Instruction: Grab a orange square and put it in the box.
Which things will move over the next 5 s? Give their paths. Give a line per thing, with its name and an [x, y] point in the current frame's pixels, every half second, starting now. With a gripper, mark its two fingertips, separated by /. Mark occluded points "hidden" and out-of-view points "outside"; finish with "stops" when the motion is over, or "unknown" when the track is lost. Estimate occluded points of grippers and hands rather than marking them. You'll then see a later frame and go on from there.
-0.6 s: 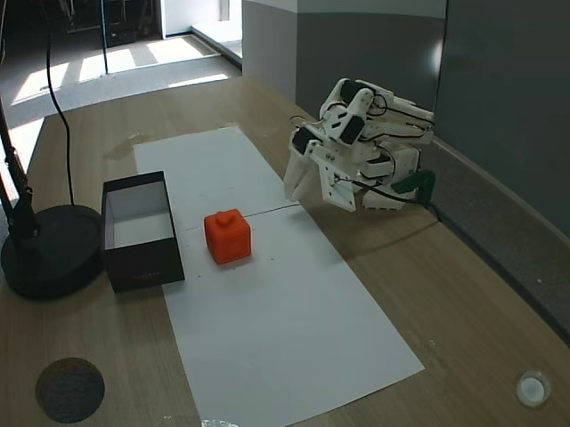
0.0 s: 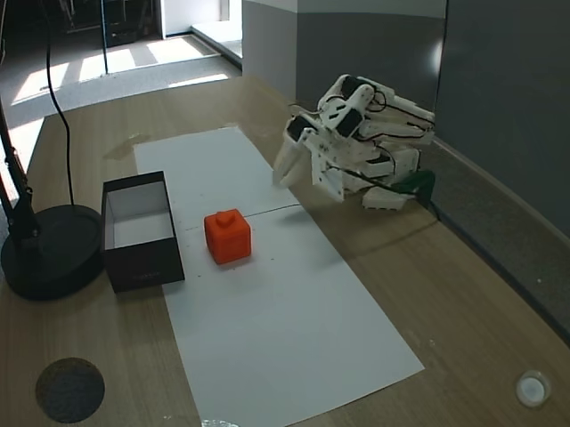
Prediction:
orange cube: [228, 237] [228, 237] [228, 237] [229, 237] [194, 167] [143, 131] [133, 191] [137, 207] [142, 224] stops
white robot gripper: [274, 182]/[281, 188] [248, 172]/[273, 174] [223, 181]/[262, 177] [209, 229]/[247, 219] [177, 160]/[213, 161] [128, 119]/[162, 125] [147, 147]/[173, 150] [215, 91]/[229, 96] [283, 35]/[285, 43] [284, 93]/[286, 99] [267, 168]/[271, 173]

